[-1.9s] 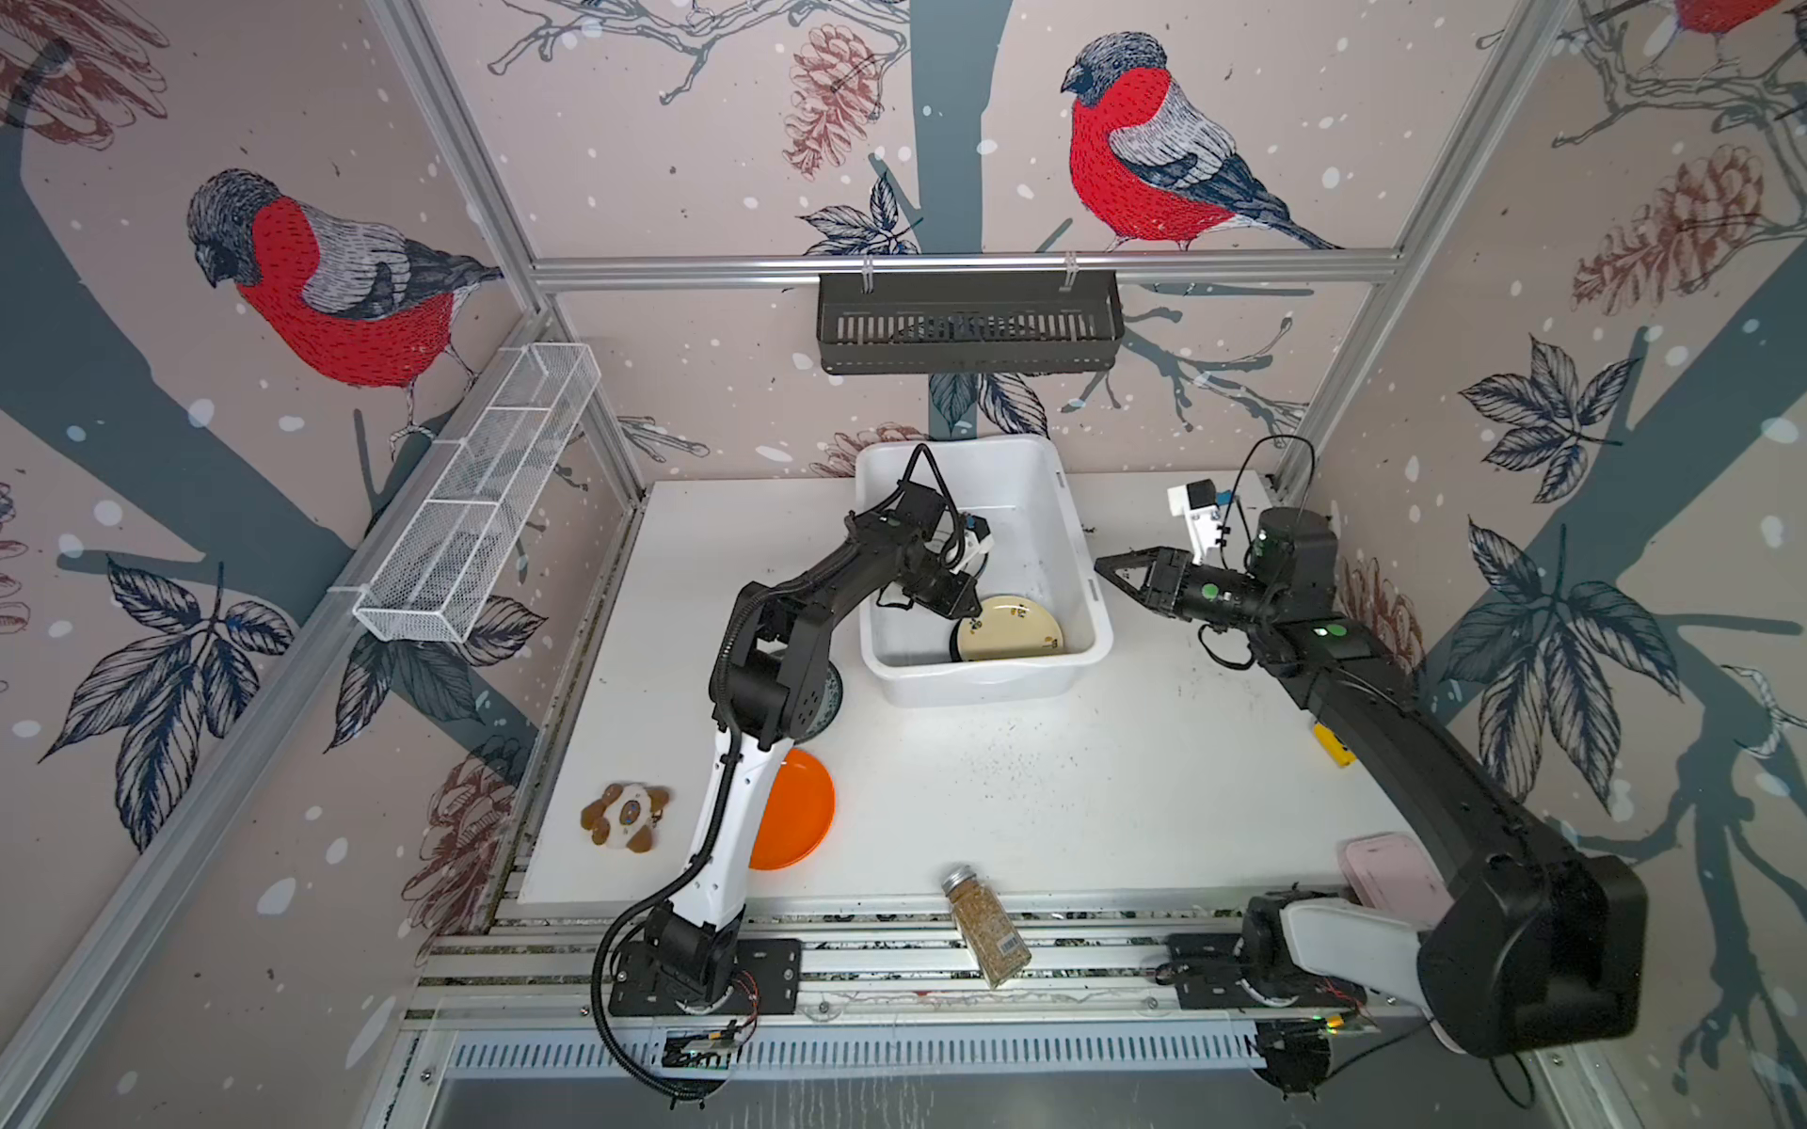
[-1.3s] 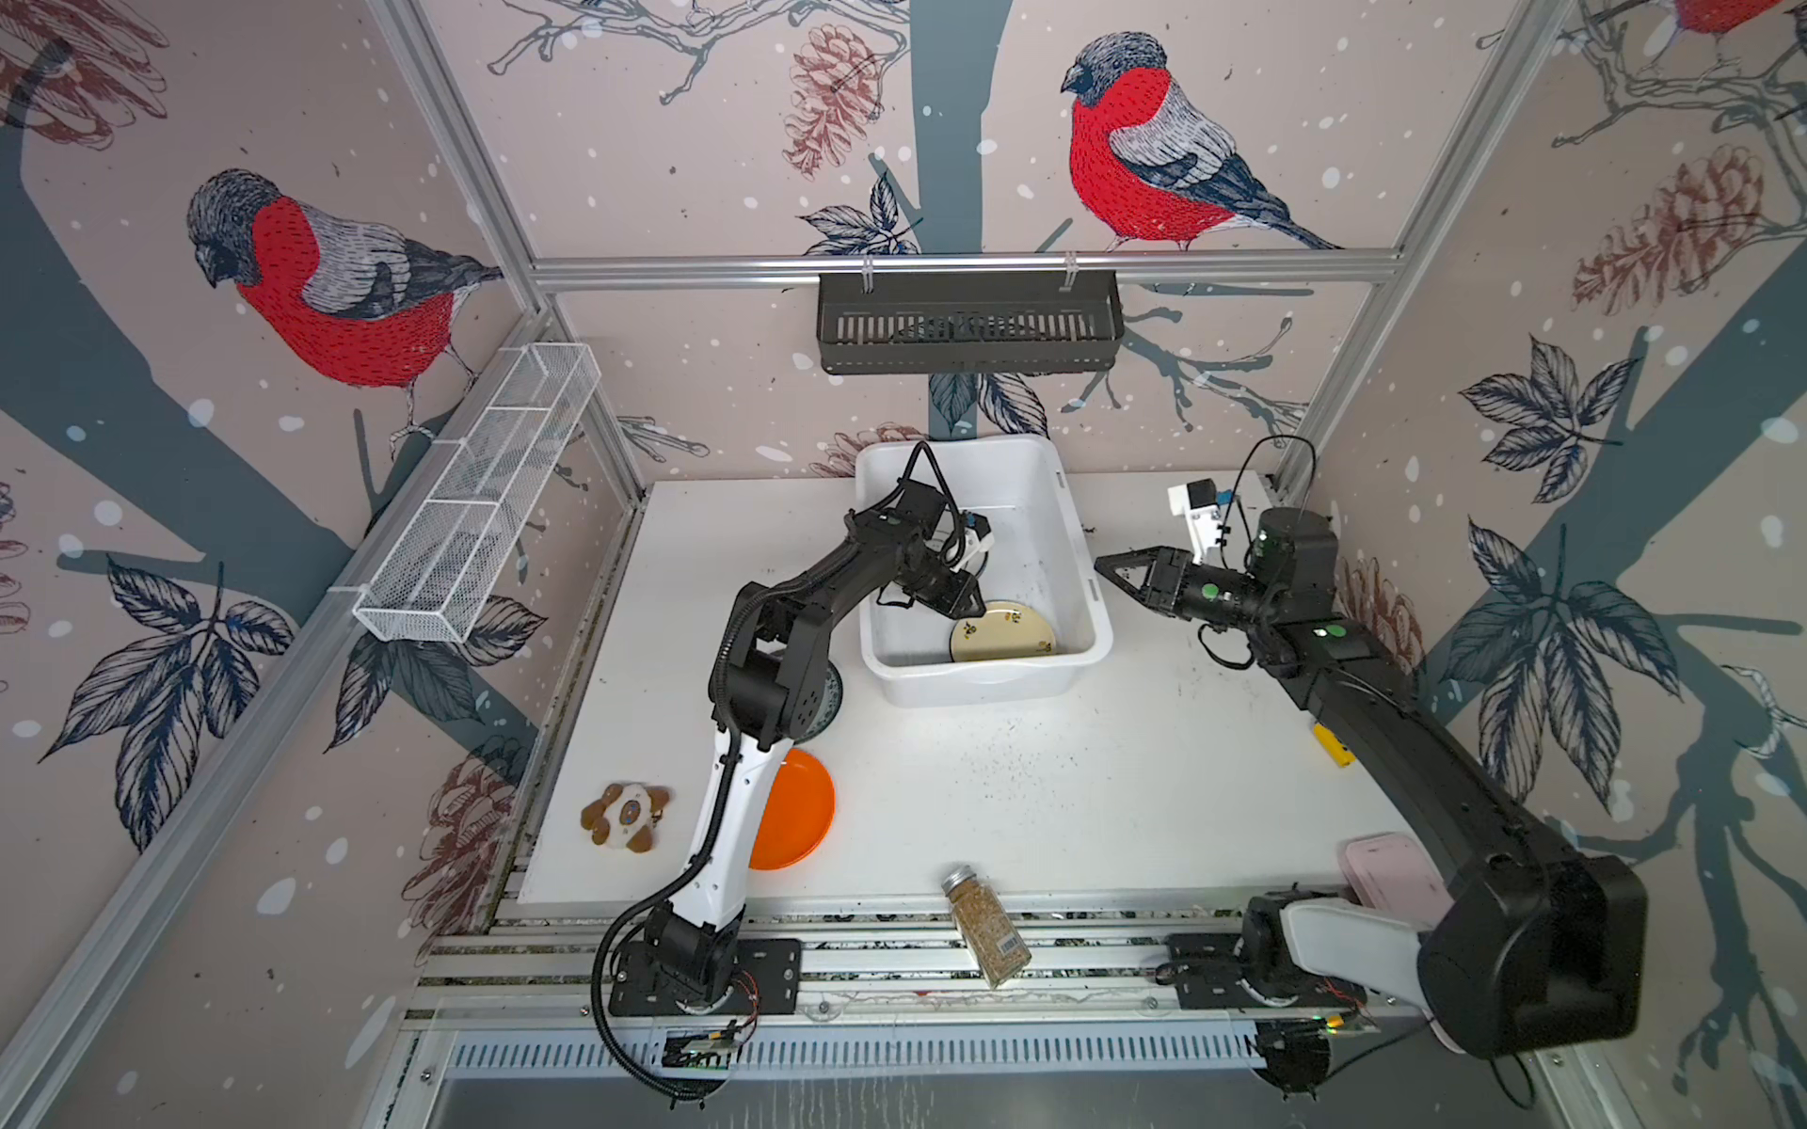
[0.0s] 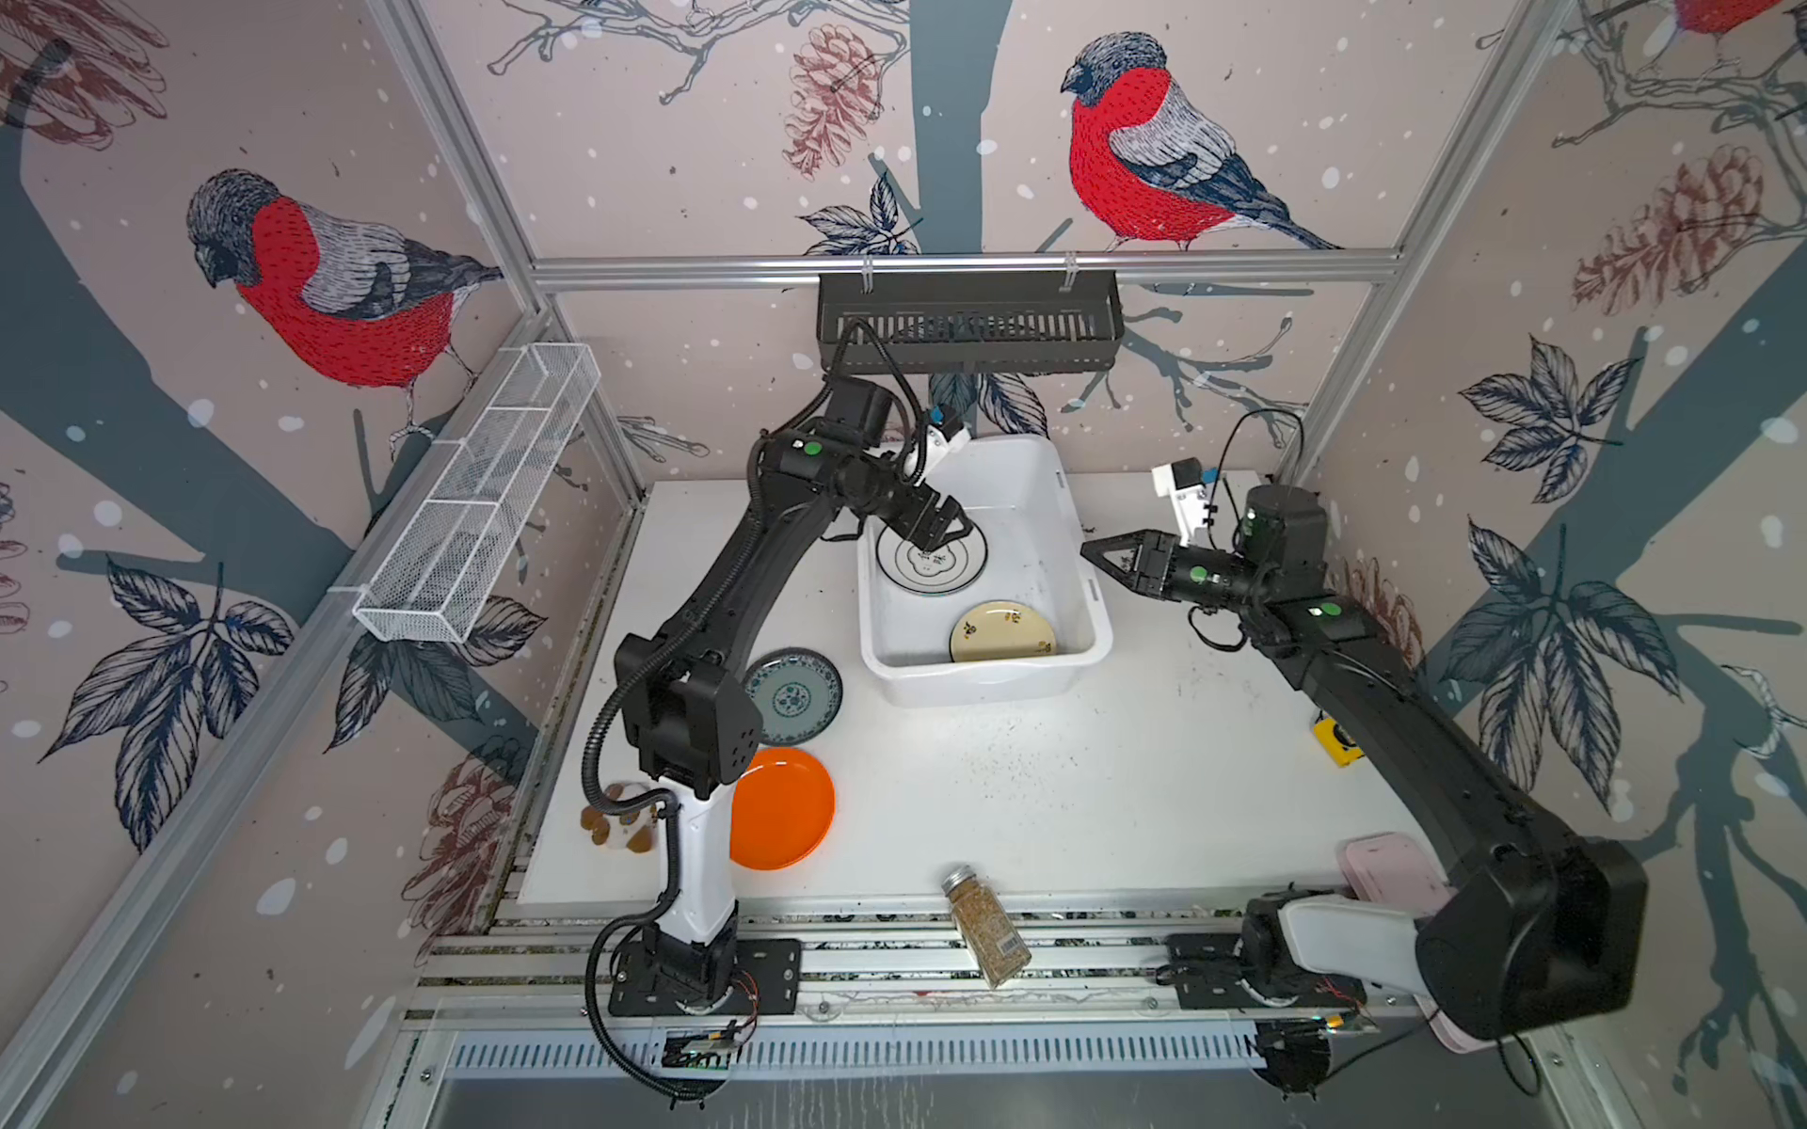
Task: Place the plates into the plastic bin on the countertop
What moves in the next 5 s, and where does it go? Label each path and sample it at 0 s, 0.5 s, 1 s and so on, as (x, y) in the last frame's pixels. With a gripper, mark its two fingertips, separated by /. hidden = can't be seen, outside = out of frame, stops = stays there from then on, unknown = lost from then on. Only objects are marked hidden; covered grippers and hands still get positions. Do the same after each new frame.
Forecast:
robot's left gripper: (926, 495)/(967, 528) (777, 550)/(832, 576) (749, 632)/(801, 665) (759, 657)/(806, 692) (780, 660)/(824, 703) (781, 666)/(826, 712) (781, 672)/(826, 719) (784, 679)/(827, 728) (781, 690)/(824, 739) (775, 680)/(819, 729) (767, 668)/(812, 716)

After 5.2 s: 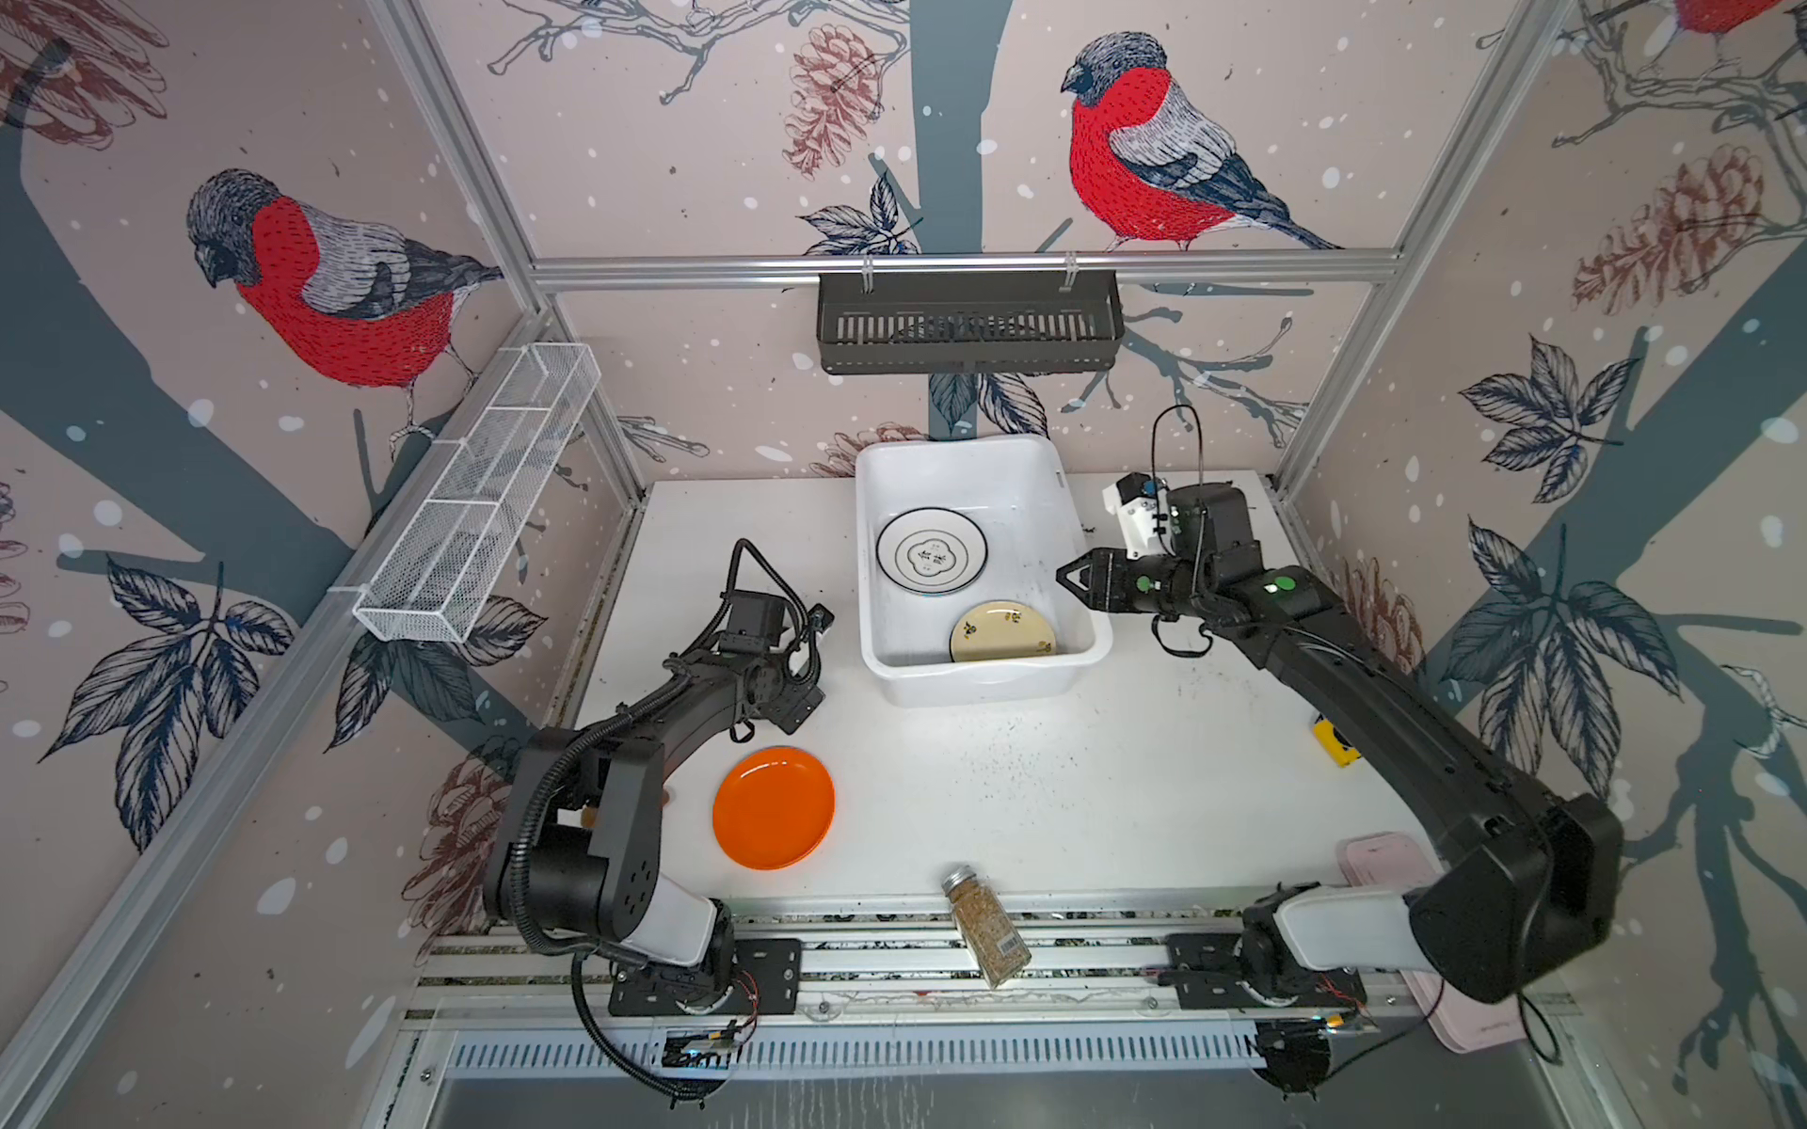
teal patterned plate: (771, 672) (762, 663) (762, 663) (762, 663) (762, 663) (764, 663) (769, 663) (776, 663) (779, 644) (779, 613) (775, 546)
robot's left gripper: (757, 657)/(805, 701) (760, 640)/(810, 680) (710, 610)/(768, 626) (694, 658)/(734, 652) (704, 673)/(726, 667) (716, 673)/(732, 668) (723, 670)/(732, 667) (732, 665)/(734, 664) (726, 651)/(728, 650) (731, 615)/(734, 614) (730, 545)/(733, 545)

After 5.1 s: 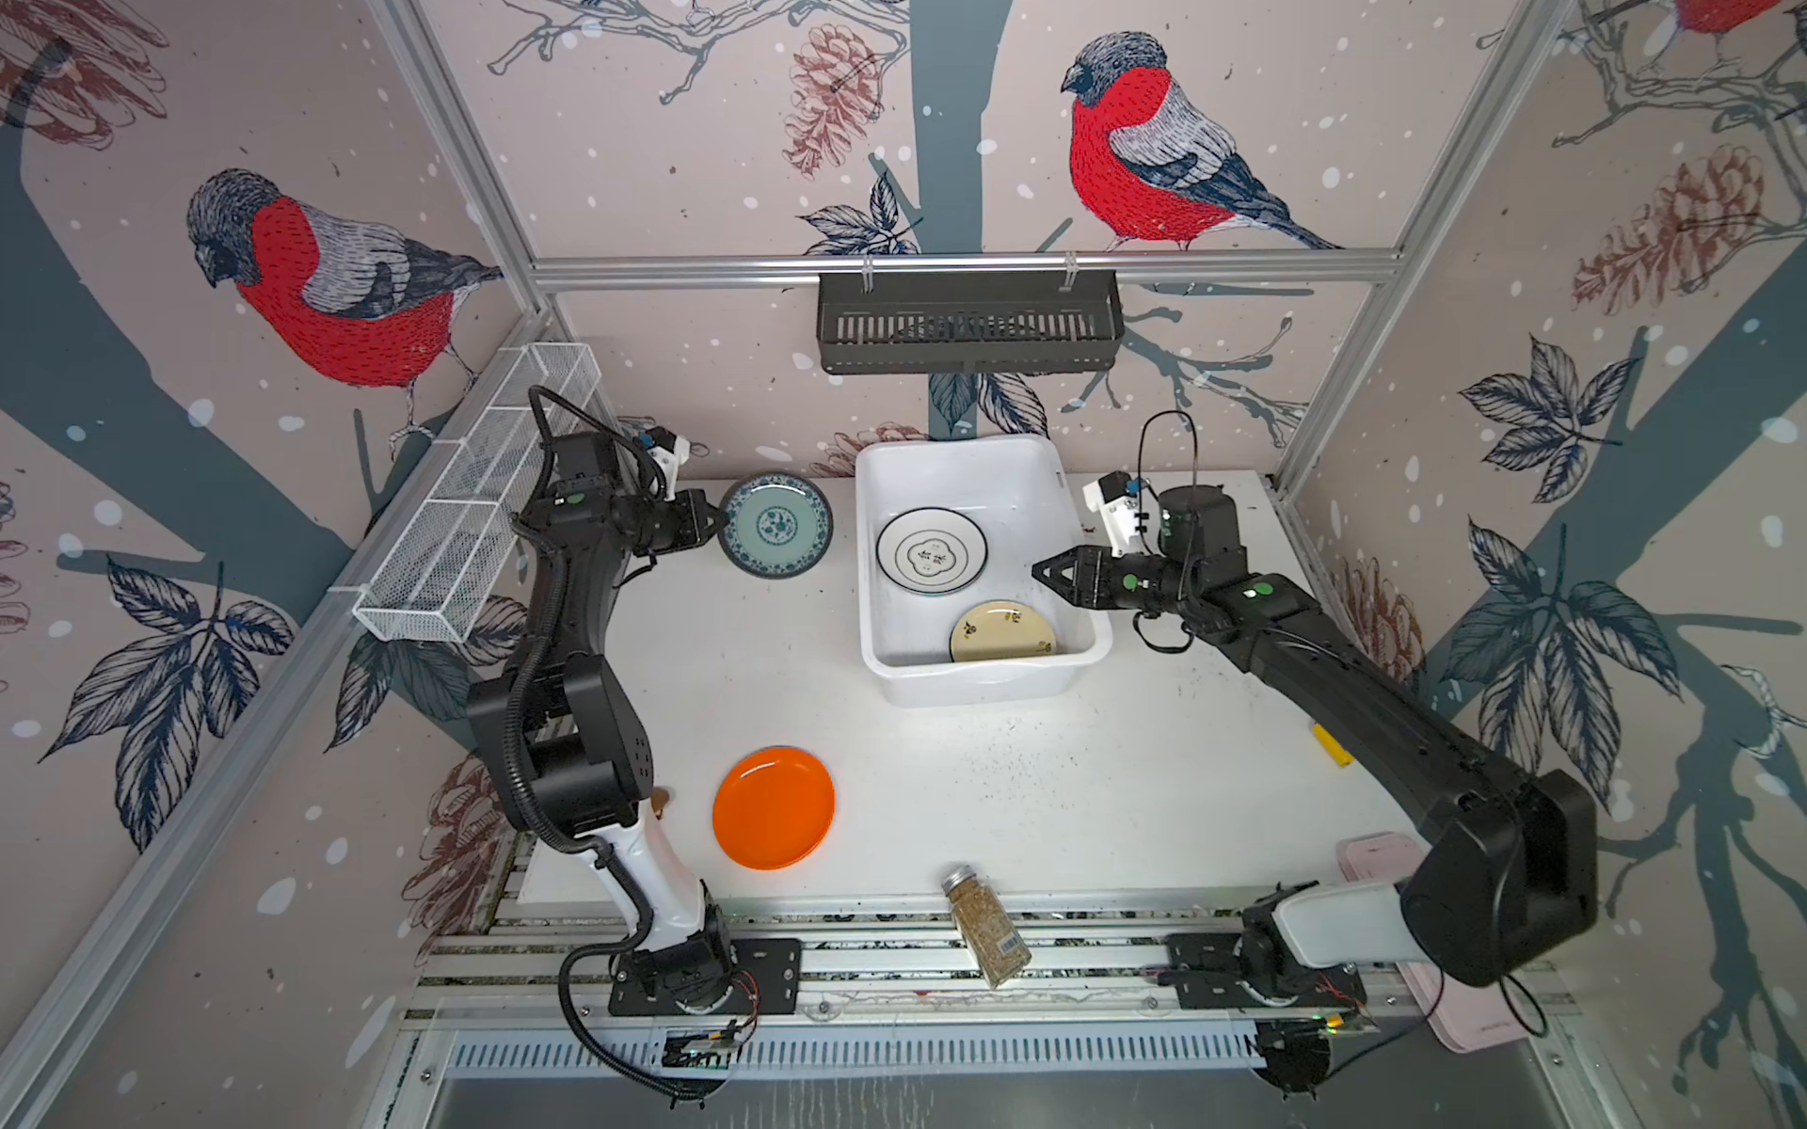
teal patterned plate: (774, 525) (848, 491) (936, 497) (978, 509) (986, 535) (994, 576) (1002, 616) (1003, 633) stops
robot's left gripper: (724, 519)/(727, 519) (780, 465)/(783, 465) (893, 475)/(896, 475) (941, 478)/(944, 479) (933, 505)/(936, 506) (956, 537)/(959, 538) (971, 584)/(973, 585) (977, 603)/(979, 605) stops
robot's right gripper: (1033, 568)/(1047, 569) (1040, 558)/(1055, 558) (1068, 560)/(1085, 561) (1082, 537)/(1100, 539) (1108, 495)/(1128, 499) (1119, 517)/(1140, 525) (1130, 545)/(1152, 554) stops

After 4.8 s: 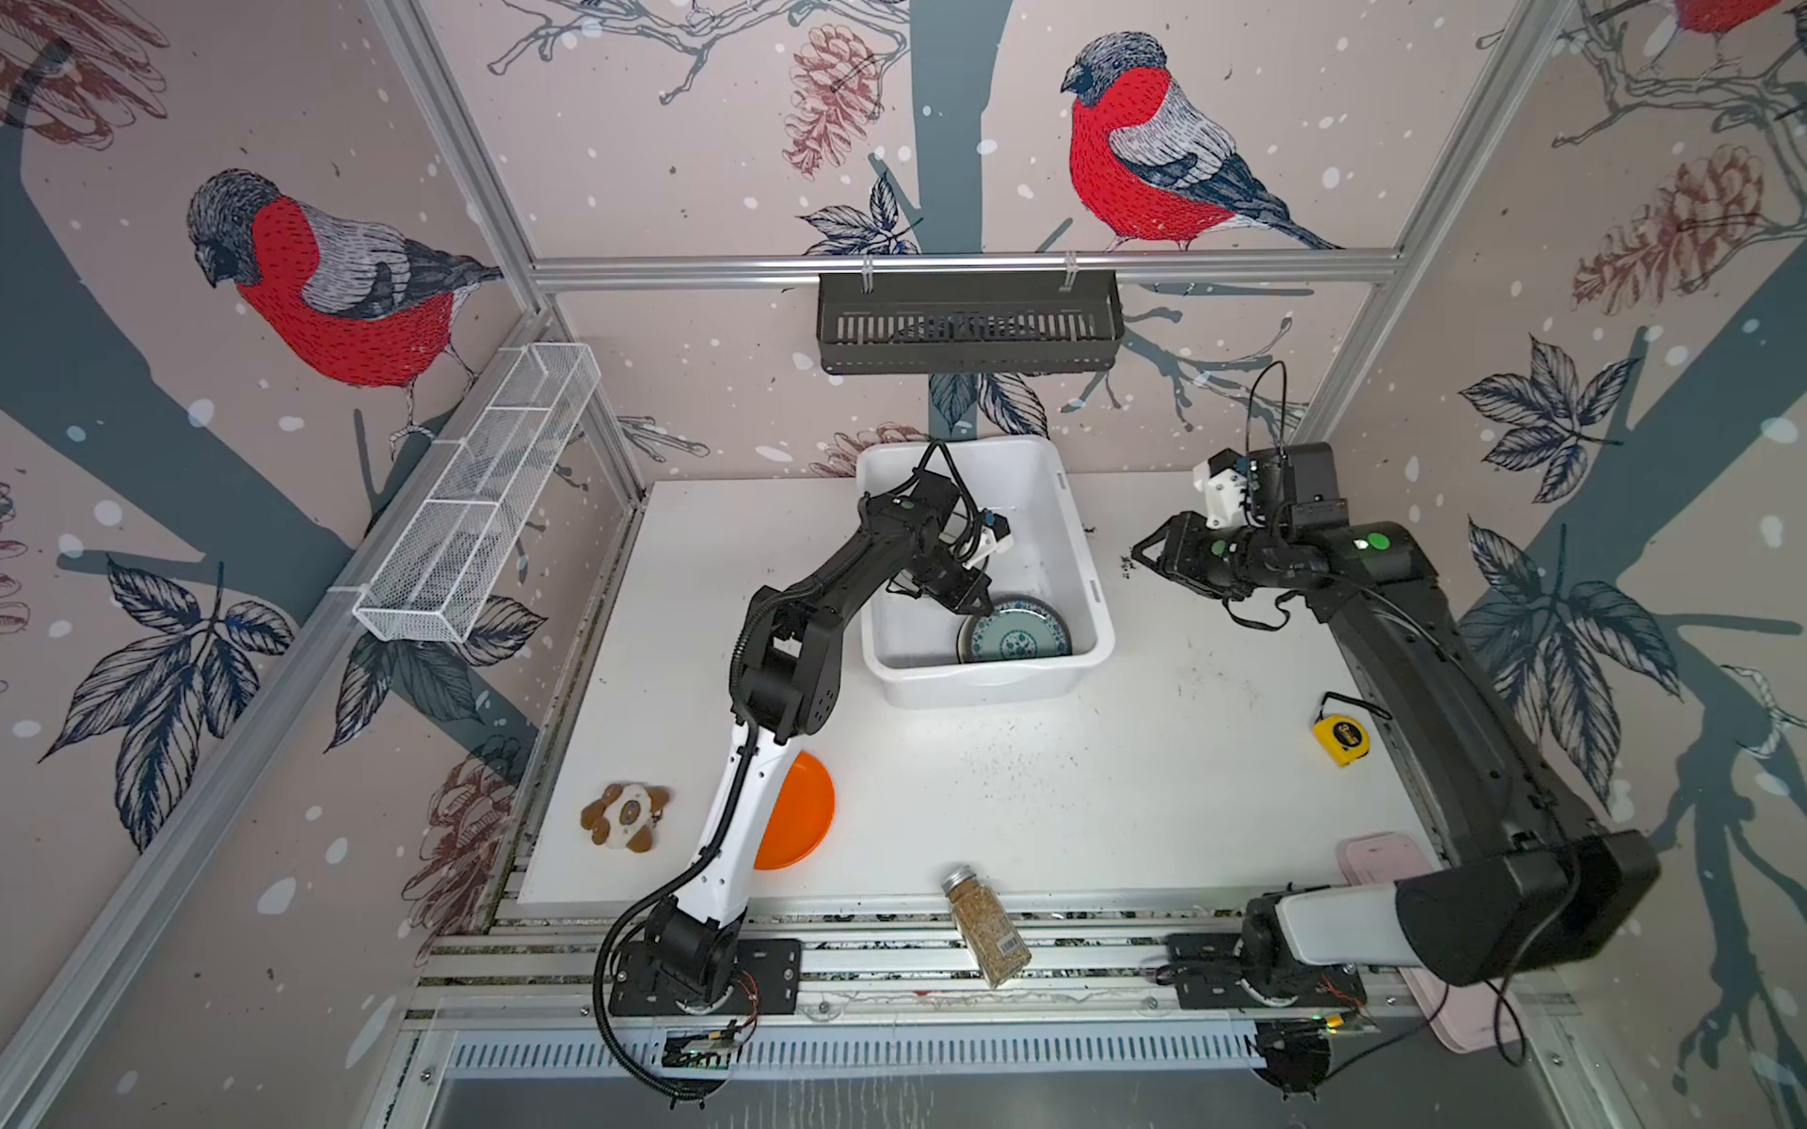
robot's left gripper: (988, 612)/(990, 613) (982, 613)/(984, 614) (971, 621)/(979, 627) (971, 613)/(984, 622) (959, 580)/(980, 597) (907, 513)/(936, 550) (767, 581)/(802, 621) (721, 680)/(759, 724) (734, 743)/(758, 803) (772, 780)/(784, 852) (789, 806)/(795, 882)
robot's right gripper: (1131, 550)/(1151, 561) (1127, 543)/(1146, 553) (1124, 544)/(1143, 554) (1124, 535)/(1142, 546) (1123, 520)/(1142, 531) (1122, 506)/(1142, 516) (1113, 500)/(1133, 507) (1031, 514)/(1050, 516) (1008, 584)/(1028, 584) (1036, 606)/(1058, 605) (1045, 606)/(1068, 605)

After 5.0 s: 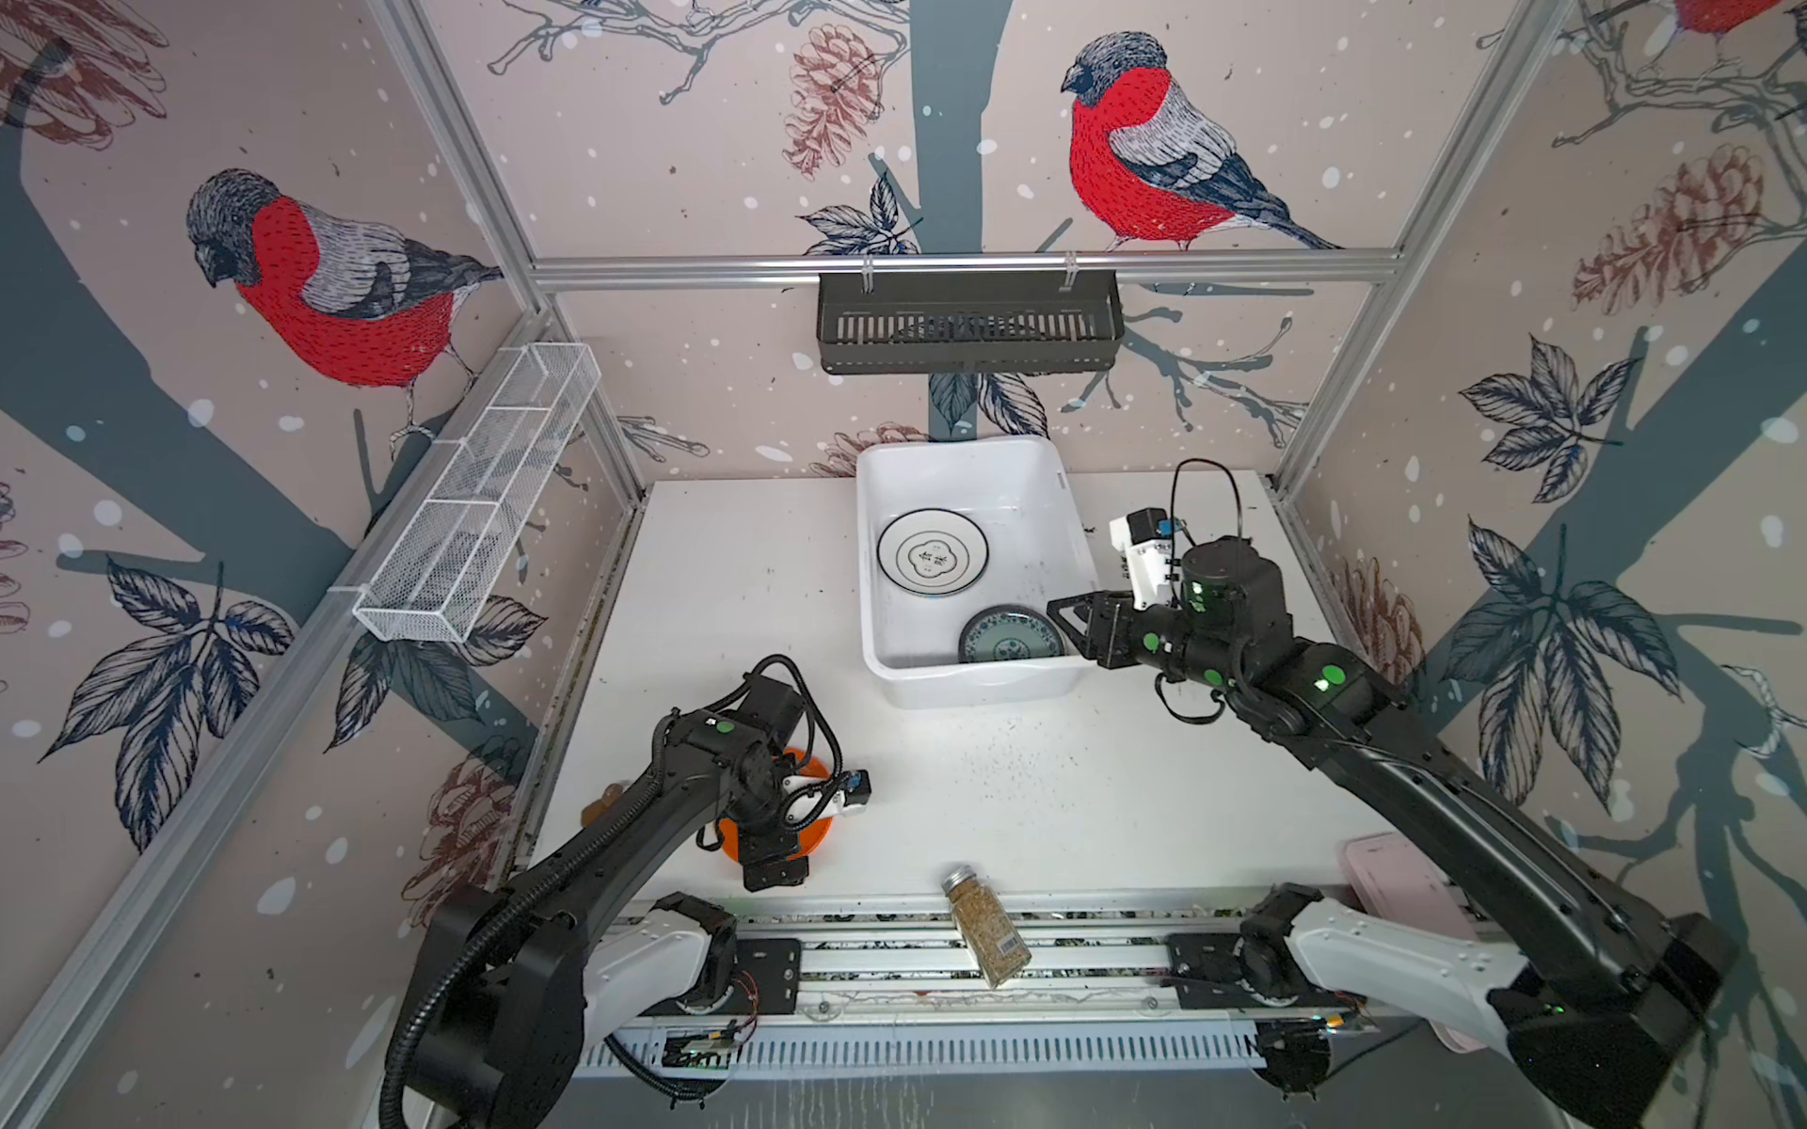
orange plate: (774, 807) (774, 807) (774, 807) (765, 792) (751, 767) (753, 763) (754, 759) (756, 733) (751, 711) stops
robot's left gripper: (790, 807)/(797, 882) (783, 797)/(799, 871) (776, 795)/(795, 868) (787, 769)/(808, 839) (779, 731)/(806, 796) (761, 749)/(786, 819) (727, 762)/(751, 829) (735, 725)/(762, 787) (738, 691)/(772, 748) (701, 664)/(749, 695) (687, 689)/(728, 699)

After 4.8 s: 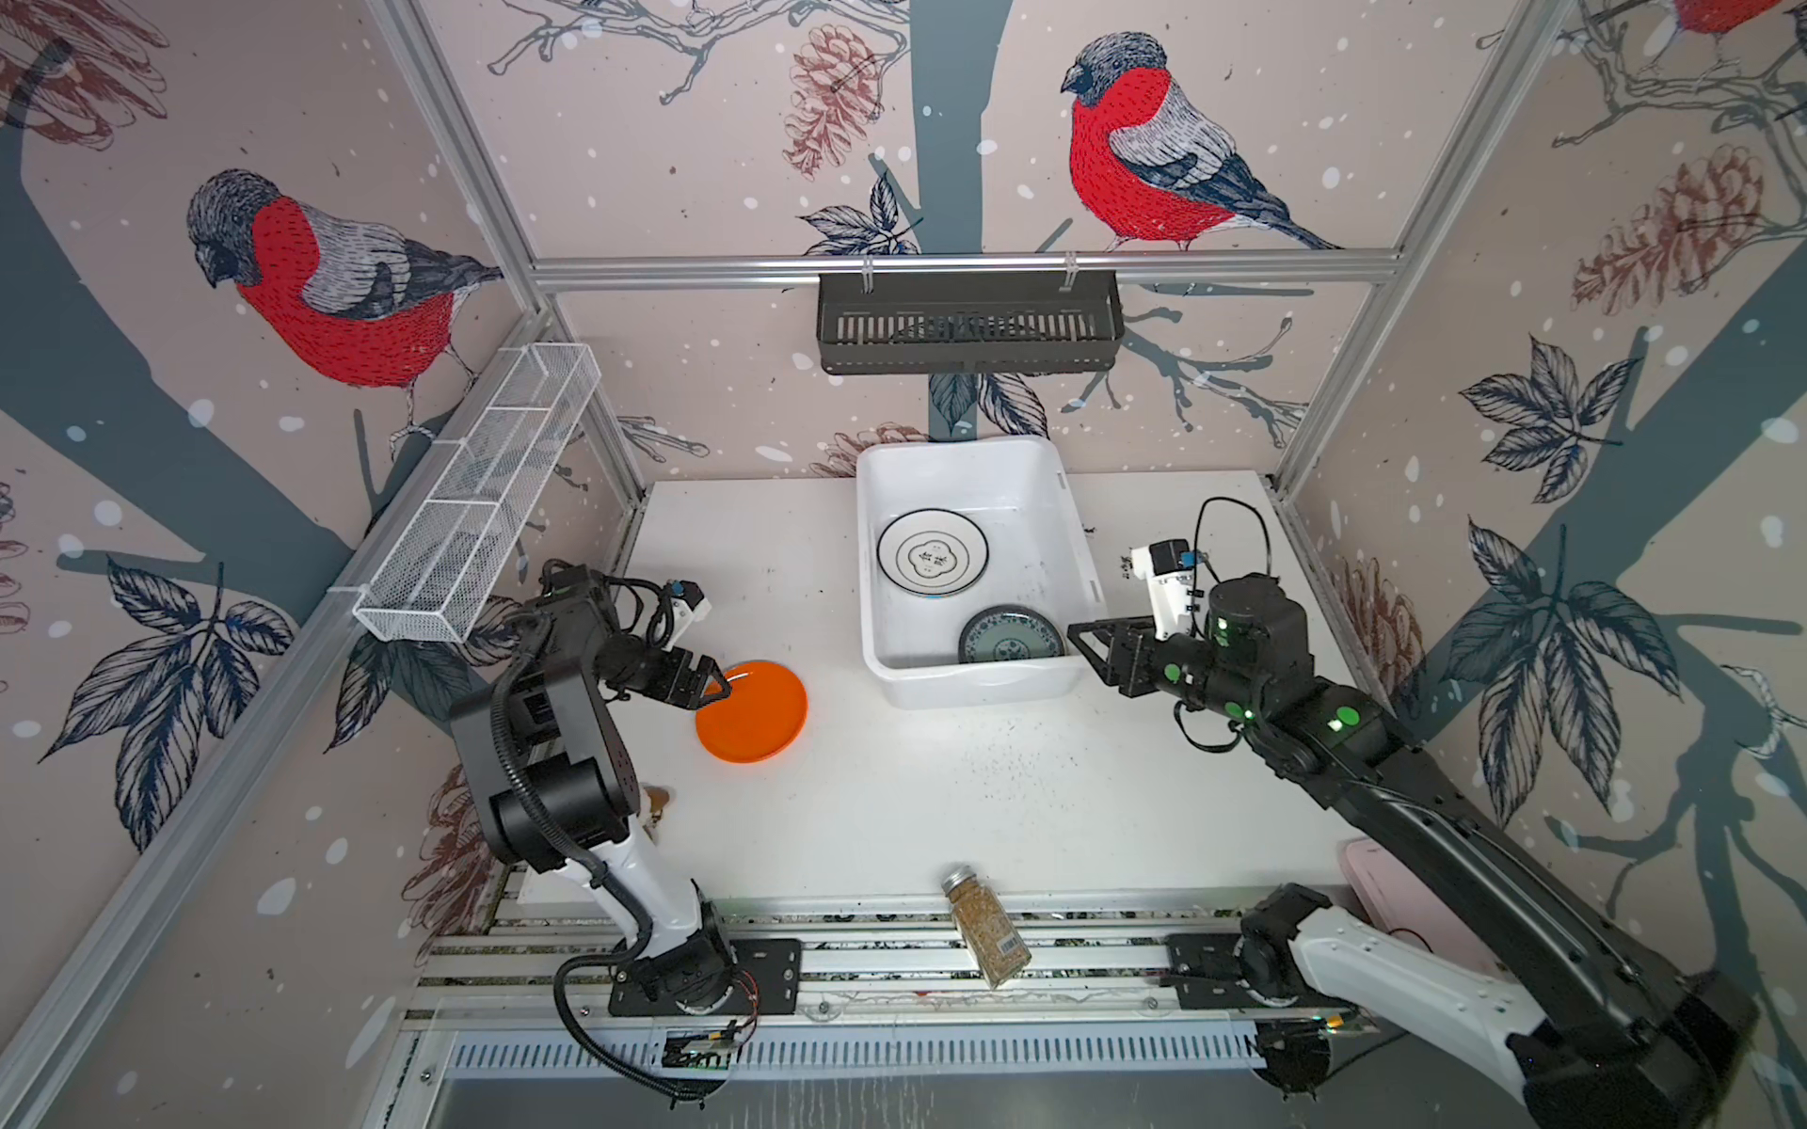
orange plate: (751, 711) (751, 711) (751, 711) (762, 714) (772, 718) (778, 712) (785, 661) (792, 609) (816, 554) (904, 538) (963, 531)
robot's left gripper: (682, 678)/(728, 692) (691, 698)/(726, 704) (704, 701)/(728, 704) (721, 700)/(736, 702) (731, 704)/(737, 705) (735, 696)/(737, 697) (742, 660)/(745, 661) (743, 601)/(746, 601) (765, 513)/(769, 514) (853, 473)/(856, 474) (929, 498)/(932, 499)
robot's right gripper: (1066, 629)/(1087, 626) (1061, 635)/(1080, 633) (1061, 634)/(1080, 633) (1058, 633)/(1077, 632) (1058, 632)/(1077, 631) (1060, 629)/(1079, 629) (1064, 627)/(1082, 626) (1068, 627)/(1086, 625) (1061, 637)/(1079, 634) (1065, 615)/(1083, 614) (1091, 558)/(1110, 561)

